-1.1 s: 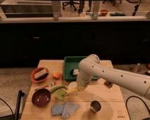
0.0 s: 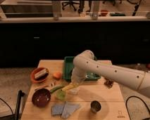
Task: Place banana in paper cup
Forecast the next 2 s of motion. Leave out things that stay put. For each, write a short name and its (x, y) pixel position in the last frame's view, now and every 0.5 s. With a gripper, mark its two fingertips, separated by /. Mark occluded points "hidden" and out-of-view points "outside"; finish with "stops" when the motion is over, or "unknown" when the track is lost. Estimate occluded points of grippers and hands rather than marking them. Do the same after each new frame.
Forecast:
robot's right gripper: (75, 85)/(74, 84) (73, 83)/(73, 82) (75, 82)/(75, 81) (78, 86)/(72, 78) (80, 89)/(70, 75)

